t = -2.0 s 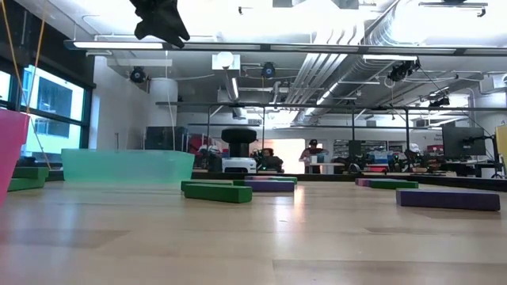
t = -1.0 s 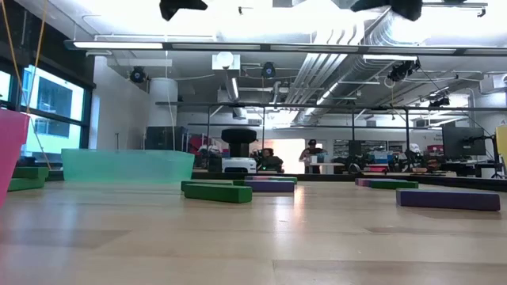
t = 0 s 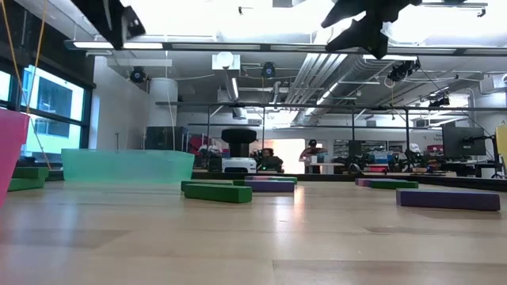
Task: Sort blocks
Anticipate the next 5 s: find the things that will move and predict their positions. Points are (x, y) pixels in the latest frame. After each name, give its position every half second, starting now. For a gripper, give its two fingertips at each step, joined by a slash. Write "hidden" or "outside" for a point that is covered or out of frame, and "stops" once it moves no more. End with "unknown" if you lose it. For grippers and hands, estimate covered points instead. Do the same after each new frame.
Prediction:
purple block: (448, 199) (448, 199) (448, 199) (419, 200) (383, 201) (353, 201) (358, 184) (320, 150) hidden hidden hidden
robot's left gripper: (123, 49)/(111, 35) (290, 48)/(287, 34) (388, 128)/(391, 123) (422, 171)/(436, 176) (387, 200)/(395, 207) (345, 167)/(346, 172) (355, 203)/(361, 213) (262, 97)/(262, 97) outside outside outside
robot's right gripper: (322, 29)/(326, 49) (373, 39)/(375, 61) (384, 19)/(387, 39) (368, 13)/(374, 33) (365, 8)/(370, 29) (364, 11)/(368, 31) (367, 2)/(371, 24) (360, 6)/(366, 25) (316, 15)/(319, 32) (306, 27)/(307, 45) (313, 31)/(312, 46)

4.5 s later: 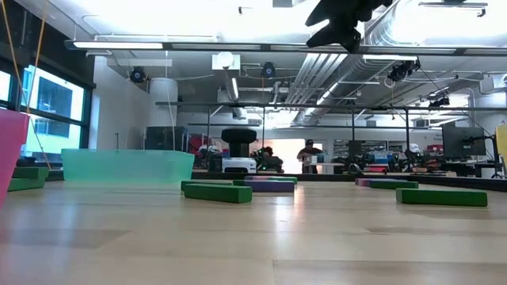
pink block: hidden hidden hidden hidden hidden (40, 188) (40, 188) (38, 188) (77, 154) (143, 118) (145, 163)
green block: (28, 173) (28, 173) (28, 173) (28, 173) (31, 173) (35, 173) (36, 173) (36, 173) hidden (46, 184) (46, 184)
robot's left gripper: outside outside outside outside outside (44, 145)/(45, 146) (95, 157)/(65, 155) (66, 201)/(23, 207) (110, 149)/(106, 149) (158, 117)/(160, 118) (162, 150)/(167, 151)
robot's right gripper: (306, 27)/(307, 45) (313, 31)/(312, 46) (329, 34)/(323, 51) (319, 29)/(317, 47) (313, 22)/(312, 41) (315, 23)/(313, 42) (315, 23)/(314, 43) (315, 23)/(314, 43) (314, 25)/(314, 44) (312, 24)/(313, 44) (314, 18)/(316, 41)

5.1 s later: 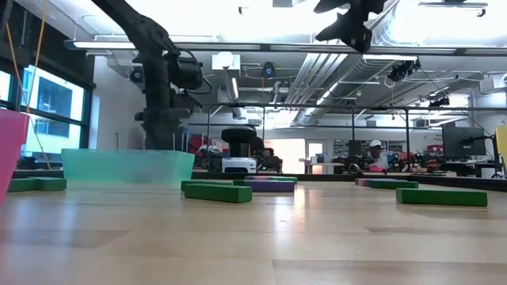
robot's left gripper: (160, 152)/(167, 153) (179, 113)/(188, 108) (251, 49)/(263, 33) (282, 108)/(293, 99) (283, 156)/(291, 155) (275, 173)/(275, 173) (302, 164)/(302, 164) (281, 166)/(281, 166) (290, 185)/(290, 185) (308, 102)/(308, 102) (274, 8)/(274, 8)
robot's right gripper: (316, 15)/(317, 38) (319, 15)/(319, 38) (341, 51)/(342, 67) (435, 90)/(429, 103) (418, 66)/(418, 81) (411, 59)/(412, 76) (406, 56)/(408, 74) (406, 56)/(408, 74) (410, 54)/(411, 73) (397, 60)/(399, 75) (387, 128)/(394, 131)

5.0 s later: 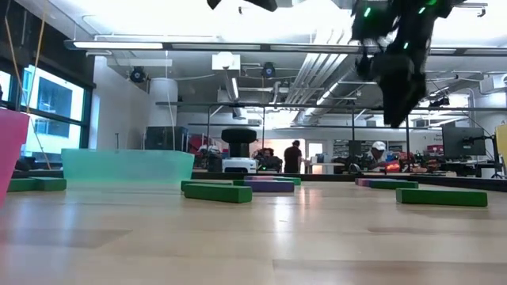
robot's left gripper: (274, 8)/(274, 8) (252, 16)/(252, 16) (250, 16)/(250, 16) (250, 16)/(250, 16) (249, 18)/(249, 18) (250, 21)/(250, 21) (252, 20)/(252, 20) (252, 13)/(252, 13) outside outside outside
robot's right gripper: (387, 128)/(394, 131) (405, 169)/(407, 166) (403, 191)/(406, 189) (403, 177)/(404, 177) (502, 68)/(496, 76) outside outside outside outside/(505, 115) outside outside

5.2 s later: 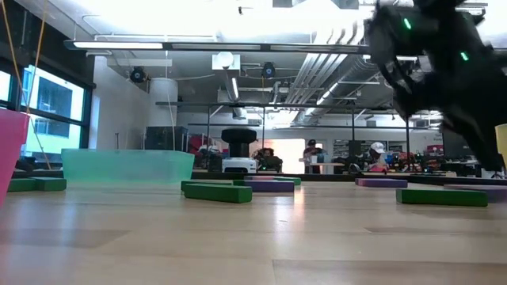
purple block: (480, 193) (466, 193) (451, 161) (356, 32) hidden hidden hidden hidden hidden hidden hidden
pink block: (478, 190) (467, 190) stops
robot's right gripper: (505, 165)/(496, 172) (471, 182)/(436, 181) (436, 196)/(430, 195) outside outside outside outside outside outside stops

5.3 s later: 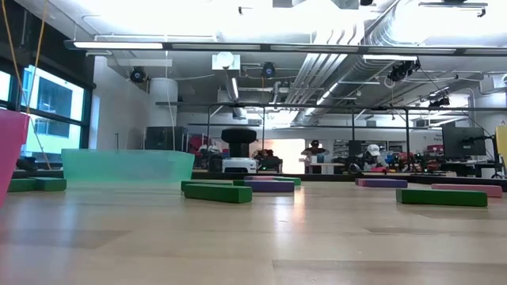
green block: (46, 184) (46, 184) (46, 184) (46, 184) (45, 184) (86, 142) (155, 72) (222, 16) (281, 18) (340, 20) (375, 21)
robot's left gripper: outside (154, 62)/(167, 44) (84, 141)/(98, 138) (44, 156)/(75, 160) (13, 190)/(65, 193) (41, 194)/(71, 194) (161, 149)/(167, 146) outside outside outside (283, 18)/outside
robot's right gripper: outside outside outside outside outside outside outside outside outside outside outside/(499, 8)

